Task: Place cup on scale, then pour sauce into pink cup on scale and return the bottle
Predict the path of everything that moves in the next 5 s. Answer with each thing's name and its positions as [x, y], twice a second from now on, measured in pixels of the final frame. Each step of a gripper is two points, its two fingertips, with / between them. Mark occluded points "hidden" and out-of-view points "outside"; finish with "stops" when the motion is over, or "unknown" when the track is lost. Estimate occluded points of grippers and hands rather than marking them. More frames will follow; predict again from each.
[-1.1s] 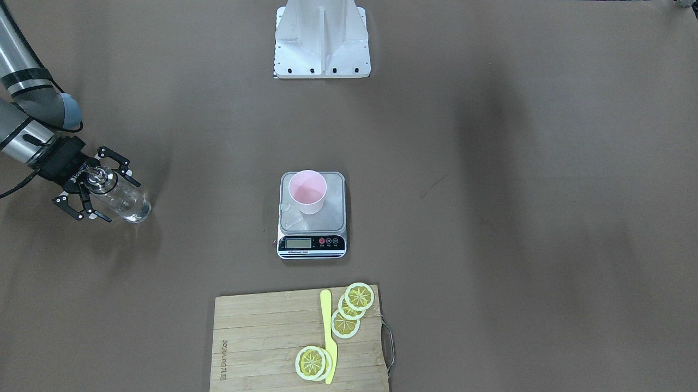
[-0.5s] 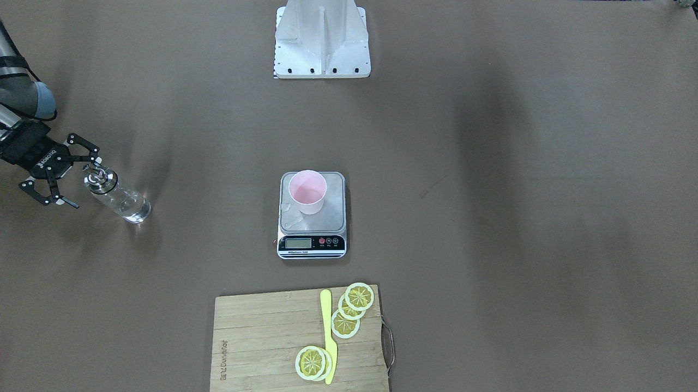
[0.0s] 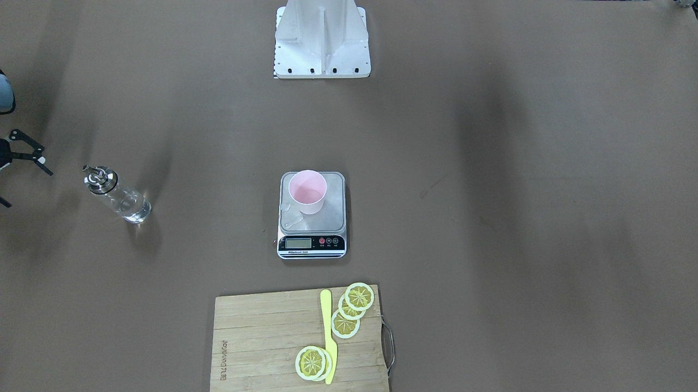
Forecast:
robot's right gripper: [48, 176]/[10, 205] outside outside outside outside outside outside outside outside outside outside

